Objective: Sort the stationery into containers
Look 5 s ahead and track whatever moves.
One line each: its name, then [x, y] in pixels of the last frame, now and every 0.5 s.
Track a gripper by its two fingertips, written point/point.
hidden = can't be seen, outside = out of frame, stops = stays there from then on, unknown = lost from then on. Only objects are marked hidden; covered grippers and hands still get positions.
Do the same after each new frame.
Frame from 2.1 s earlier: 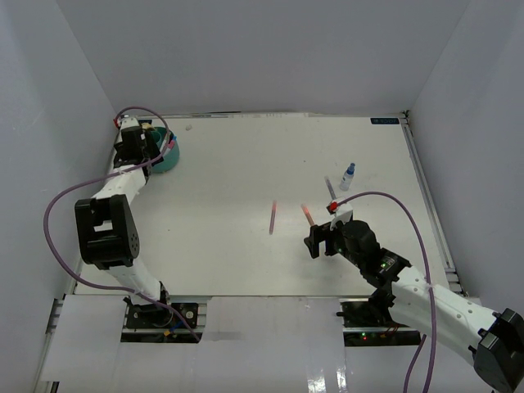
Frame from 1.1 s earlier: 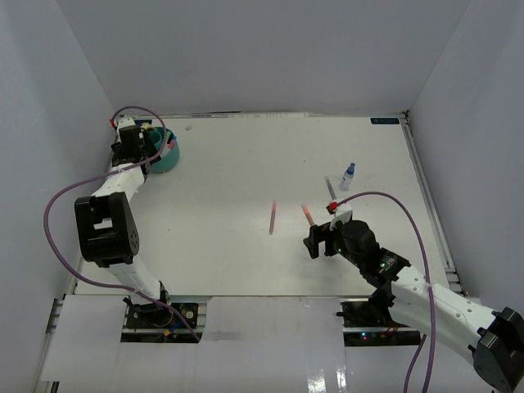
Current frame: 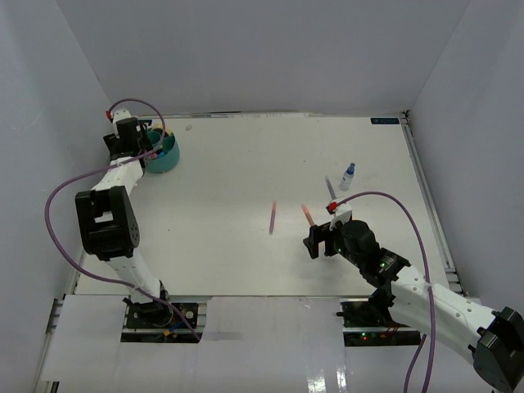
orange pen: [309, 218] [309, 218] hidden hidden [301, 210] [288, 203] [284, 202] [283, 202] hidden hidden hidden
robot's left gripper: [121, 155]/[141, 147] [130, 144]/[155, 134] [174, 178]/[198, 174] [187, 191]/[209, 188] [212, 196]/[229, 190] [258, 183]/[276, 179] [279, 191]/[287, 190] [282, 190]/[285, 189] [229, 156]/[232, 155] [157, 126]/[160, 125] [151, 126]/[154, 126]
robot's right gripper: [304, 240]/[327, 230] [303, 233]/[327, 224] [301, 229]/[320, 222] [304, 229]/[310, 227] [307, 223]/[308, 223] [290, 212]/[291, 211] [285, 210]/[287, 208] [279, 212]/[292, 204] [287, 214]/[309, 203] [295, 219]/[318, 209] [296, 218]/[319, 208]

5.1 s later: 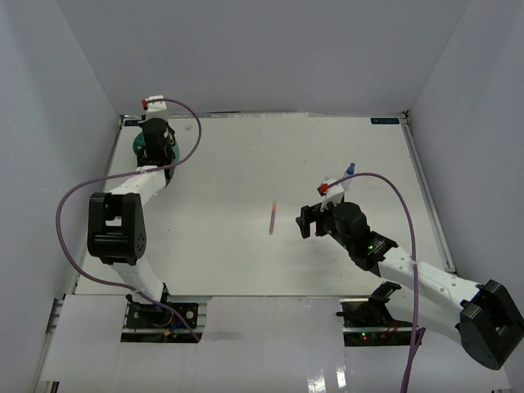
grey-blue pen: hidden hidden hidden hidden hidden hidden hidden [285, 197] [264, 194] [263, 197] [254, 194]
robot's left gripper: [151, 127]/[154, 126] [151, 136]/[163, 135] [147, 133]/[173, 130] [156, 143]/[182, 139] [171, 166]/[196, 162] [172, 166]/[197, 163] [177, 166]/[201, 164] [222, 180]/[240, 176] [248, 187]/[264, 184] [260, 186]/[263, 185] [256, 183]/[259, 183]
robot's right gripper: [297, 218]/[319, 208] [297, 218]/[320, 208] [314, 213]/[340, 208] [324, 201]/[348, 200] [324, 203]/[341, 201] [323, 198]/[335, 197] [323, 197]/[324, 197] [281, 201]/[282, 201] [265, 200]/[266, 199] [261, 201]/[263, 200] [256, 206]/[272, 195]

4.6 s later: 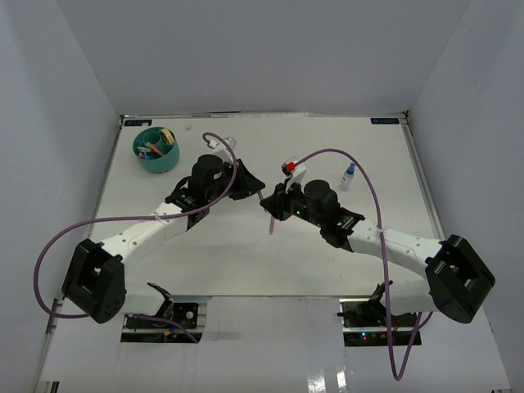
grey-blue pen: [263, 198] [251, 193] hidden hidden hidden hidden hidden hidden hidden hidden hidden
robot's left gripper: [261, 185]/[264, 184] [250, 178]/[253, 178] [182, 137]/[185, 137] [152, 131]/[155, 130] [152, 133]/[155, 132] [150, 138]/[160, 134] [137, 129]/[163, 118] [168, 179]/[191, 172] [177, 184]/[200, 178] [180, 184]/[202, 179] [203, 193]/[222, 186]
robot's right gripper: [261, 201]/[263, 200] [257, 206]/[276, 194] [284, 212]/[307, 201] [291, 214]/[314, 204] [292, 214]/[315, 203] [293, 215]/[316, 205] [289, 220]/[313, 210] [271, 220]/[295, 212] [265, 222]/[285, 215] [269, 218]/[274, 216] [271, 221]/[273, 220]

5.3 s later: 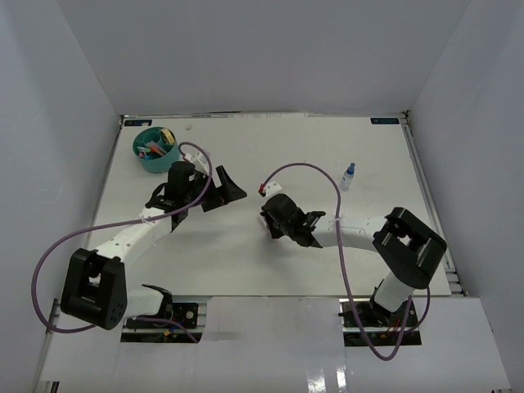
pink pen: [265, 224] [262, 215] [262, 211] [245, 197] [201, 162] hidden hidden hidden [162, 142] stops
robot's left gripper: [228, 201]/[245, 194] [250, 204]/[265, 198] [260, 201]/[264, 199] [257, 194]/[260, 194] [193, 134]/[196, 134] [160, 125]/[163, 124] [151, 126]/[154, 125] [150, 130]/[160, 126] [143, 130]/[168, 120] [160, 174]/[185, 169] [166, 174]/[191, 170]
robot's right gripper: [268, 225]/[270, 224] [262, 213]/[264, 212] [261, 213]/[263, 212] [254, 218]/[274, 207] [273, 218]/[295, 206] [279, 224]/[301, 211] [280, 225]/[302, 212] [281, 225]/[303, 213] [305, 202]/[331, 197] [338, 182]/[364, 185] [336, 177]/[362, 180]

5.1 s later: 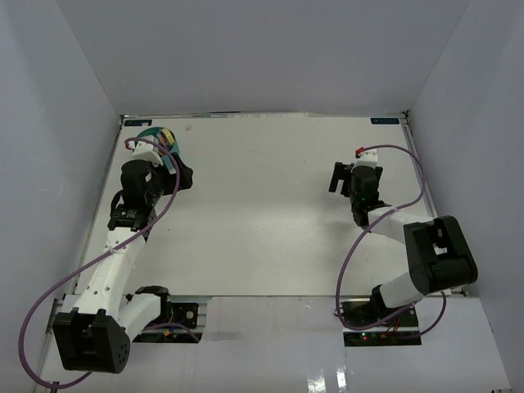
small clear bottle with blue cap: hidden hidden hidden [341, 179] [284, 186] [253, 197] [240, 203] stops
robot's left gripper: [166, 174]/[191, 170] [166, 174]/[191, 170] [166, 174]/[191, 170] [170, 173]/[195, 170] [182, 170]/[205, 171] [198, 170]/[218, 177] [191, 169]/[214, 174] [189, 169]/[212, 173] [188, 169]/[211, 172] [202, 177]/[223, 180] [228, 192]/[252, 195]
robot's right gripper: [336, 177]/[362, 180] [339, 173]/[359, 175] [343, 169]/[355, 171] [337, 171]/[346, 171] [274, 183]/[280, 176] [245, 199]/[248, 190] [233, 203]/[235, 194] [232, 204]/[235, 196] [231, 213]/[239, 194] [257, 215]/[270, 192] [291, 215]/[313, 201]

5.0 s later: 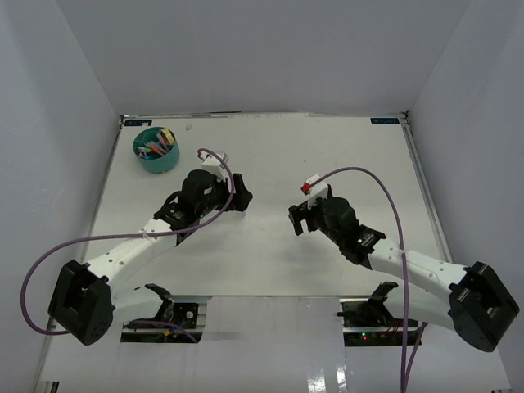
small clear bottle with blue cap: [240, 204] [240, 204] hidden hidden hidden hidden hidden hidden hidden [154, 140] [154, 140]
robot's left gripper: [227, 192]/[251, 194] [227, 195]/[251, 196] [233, 197]/[249, 198] [237, 197]/[244, 197] [204, 152]/[211, 152] [139, 100]/[145, 98] [139, 119]/[145, 118] [143, 126]/[149, 125] [145, 134]/[156, 131] [132, 129]/[157, 121] [111, 163]/[144, 157]
robot's right gripper: [289, 214]/[311, 201] [301, 212]/[326, 202] [302, 212]/[327, 202] [303, 213]/[327, 204] [302, 213]/[326, 203] [301, 215]/[325, 205] [300, 217]/[324, 206] [300, 217]/[324, 206] [300, 217]/[324, 206] [304, 215]/[328, 205] [327, 200]/[355, 192]

